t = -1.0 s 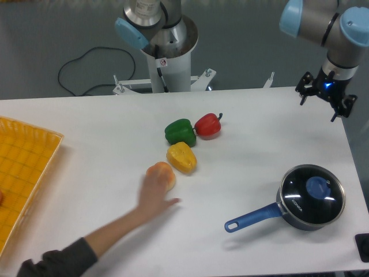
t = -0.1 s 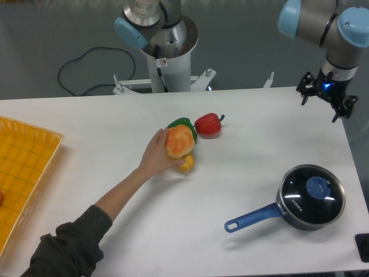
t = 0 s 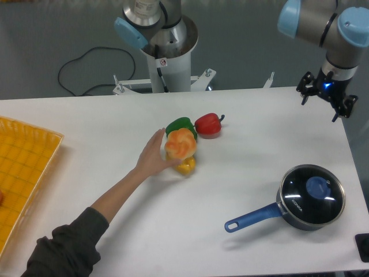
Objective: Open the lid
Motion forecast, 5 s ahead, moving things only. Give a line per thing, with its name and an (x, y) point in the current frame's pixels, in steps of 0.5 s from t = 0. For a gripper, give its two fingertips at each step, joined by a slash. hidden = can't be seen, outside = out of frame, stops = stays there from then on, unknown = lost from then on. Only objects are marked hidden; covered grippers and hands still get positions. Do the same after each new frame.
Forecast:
gripper: (334, 120)/(305, 104) (335, 116)/(305, 104) (340, 138)/(307, 126) (330, 160)/(300, 143) (325, 180)/(297, 159) (341, 185)/(310, 164) (342, 195)/(312, 173) (337, 195)/(308, 173) (336, 197)/(307, 175) (336, 199)/(307, 177) (335, 201)/(307, 178)

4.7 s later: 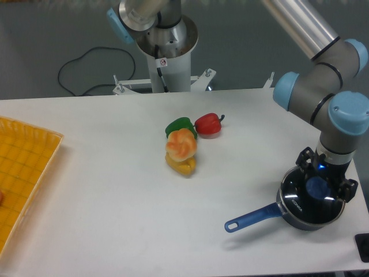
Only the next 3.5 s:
glass lid with blue knob: (313, 194) (313, 194) (313, 194) (313, 194) (312, 193) (311, 192) (308, 190) (307, 186)
gripper: (335, 200)/(306, 178) (333, 202)/(305, 180) (330, 202)/(302, 179) (326, 199)/(299, 177) (326, 198)/(300, 177) (322, 197)/(302, 180) (322, 195)/(303, 180) (318, 190)/(299, 175)

